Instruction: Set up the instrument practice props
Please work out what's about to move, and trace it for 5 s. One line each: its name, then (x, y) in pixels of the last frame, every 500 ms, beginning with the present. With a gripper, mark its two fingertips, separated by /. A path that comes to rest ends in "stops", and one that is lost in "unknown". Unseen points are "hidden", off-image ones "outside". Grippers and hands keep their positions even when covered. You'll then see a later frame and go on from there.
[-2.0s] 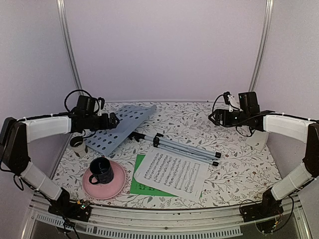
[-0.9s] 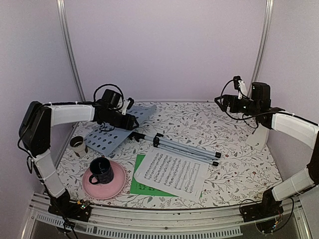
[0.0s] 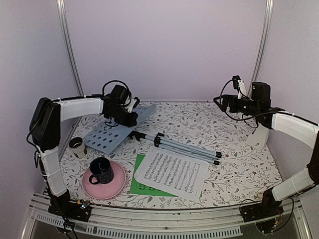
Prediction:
light blue music stand: (140, 132) (147, 115) (163, 95) (181, 75) (197, 61) (208, 65) (207, 64) (205, 64) (204, 61) (206, 56) (211, 50)
robot's left gripper: (136, 124)/(136, 124) (145, 106)/(145, 106) (166, 85)/(166, 85) (178, 74)/(178, 74) (188, 73)/(188, 73) (191, 74)/(191, 74) (189, 73)/(189, 73) (188, 74)/(188, 74) (187, 69)/(188, 73) (137, 26)/(155, 42) (157, 77)/(167, 88)
robot's right gripper: (215, 99)/(227, 99) (215, 99)/(227, 99) (215, 96)/(226, 93) (227, 89)/(233, 86) (225, 83)/(224, 79) (214, 82)/(207, 80) (208, 85)/(203, 84) (203, 84)/(200, 84) (201, 82)/(199, 82) (204, 69)/(204, 70) (209, 57)/(209, 57)

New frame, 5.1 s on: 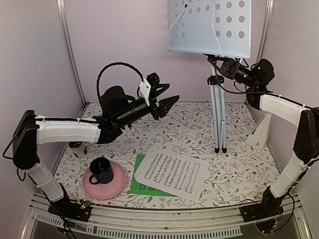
light blue music stand: (212, 48) (212, 48) (212, 52) (216, 57) (215, 58) (201, 57) (193, 59) (185, 58) (183, 57) stops
robot's left gripper: (169, 86)/(178, 97) (194, 89)/(202, 100) (203, 97)/(208, 104) (201, 101)/(203, 103) (186, 102)/(188, 104) (178, 103)/(179, 104) (174, 104)/(176, 106) (172, 103)/(174, 105) stops
robot's right gripper: (209, 58)/(209, 58) (207, 56)/(206, 55) (206, 61)/(205, 60) (206, 66)/(205, 65) (202, 71)/(202, 70) (187, 71)/(187, 69) (181, 71)/(181, 69) (184, 70)/(184, 65) (192, 94)/(196, 91) (181, 108)/(186, 104) (175, 107)/(178, 105)

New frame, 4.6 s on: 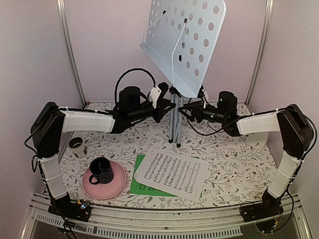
light blue music stand: (182, 56) (182, 56) (182, 56) (181, 58) (180, 54) (171, 51) (160, 48) stops
robot's left gripper: (171, 103)/(173, 104) (170, 102)/(172, 103) (168, 103)/(169, 104) (165, 105)/(166, 107) (163, 103)/(164, 105) (162, 101)/(163, 102) (153, 96)/(154, 97) (151, 95)/(152, 96) (151, 95)/(152, 96) (151, 95)/(152, 97) (143, 116)/(148, 122)
robot's right gripper: (179, 109)/(184, 106) (176, 106)/(177, 105) (178, 107)/(179, 106) (180, 109)/(181, 107) (181, 107)/(182, 105) (179, 104)/(180, 103) (194, 104)/(202, 97) (181, 111)/(188, 103) (167, 121)/(171, 114) (168, 120)/(168, 118) (168, 120)/(168, 119)

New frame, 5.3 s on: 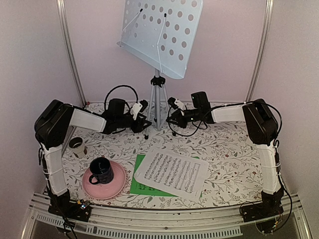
light blue music stand: (160, 49) (161, 49) (166, 50) (175, 50) (173, 46) (169, 47) (167, 47) (174, 46) (182, 46) (187, 46) (187, 46)
robot's left gripper: (145, 118)/(150, 123) (148, 125)/(149, 126) (144, 131)/(145, 132) (139, 132)/(140, 133) (144, 123)/(145, 124) (143, 126)/(144, 127) (147, 127)/(148, 128) (157, 129)/(158, 130) (173, 130)/(174, 131) (173, 136)/(180, 138) (152, 114)/(160, 118)
robot's right gripper: (168, 120)/(169, 119) (170, 122)/(171, 120) (177, 126)/(178, 125) (183, 131)/(184, 129) (184, 121)/(185, 119) (185, 120)/(186, 118) (185, 118)/(189, 114) (191, 117)/(200, 109) (189, 100)/(199, 98) (176, 96)/(186, 95) (174, 102)/(181, 102)

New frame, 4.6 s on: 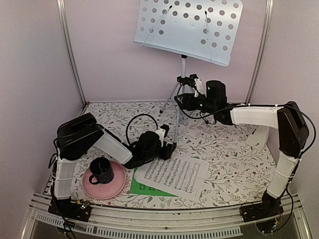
light blue music stand: (187, 46) (187, 46) (189, 46) (190, 47) (192, 47) (179, 47) (167, 46) (168, 46) stops
robot's left gripper: (166, 142)/(174, 145) (152, 106)/(159, 110) (155, 101)/(161, 107) (164, 98)/(168, 104) (170, 104)/(171, 105) (158, 111)/(159, 113) (148, 111)/(149, 113) (149, 109)/(150, 111) (151, 109)/(152, 111) (137, 108)/(145, 114) (144, 139)/(150, 147)
robot's right gripper: (176, 98)/(185, 97) (176, 102)/(181, 102) (180, 103)/(181, 103) (183, 106)/(184, 105) (188, 106)/(189, 105) (186, 108)/(187, 107) (174, 109)/(175, 108) (172, 110)/(173, 109) (171, 111)/(172, 111) (176, 119)/(182, 116) (196, 151)/(201, 151)

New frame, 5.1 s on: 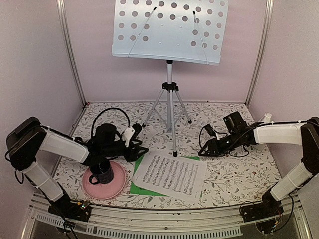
white sheet music: (170, 175) (170, 175) (170, 175) (170, 175) (170, 175) (169, 176) (171, 178) (173, 167) (174, 160) (173, 155) (176, 152)
robot's left gripper: (142, 143)/(148, 150) (144, 147)/(149, 153) (145, 149)/(151, 156) (146, 152)/(151, 158) (149, 156)/(154, 161) (149, 155)/(154, 160) (147, 145)/(154, 152) (141, 145)/(148, 154) (138, 146)/(145, 156) (136, 145)/(142, 154) (136, 143)/(142, 153)
robot's right gripper: (199, 154)/(205, 155) (208, 161)/(212, 163) (204, 163)/(208, 167) (205, 163)/(210, 166) (203, 159)/(205, 162) (194, 160)/(197, 162) (199, 164)/(199, 164) (201, 152)/(201, 152) (197, 151)/(197, 151) (199, 148)/(199, 148) (201, 148)/(201, 148)

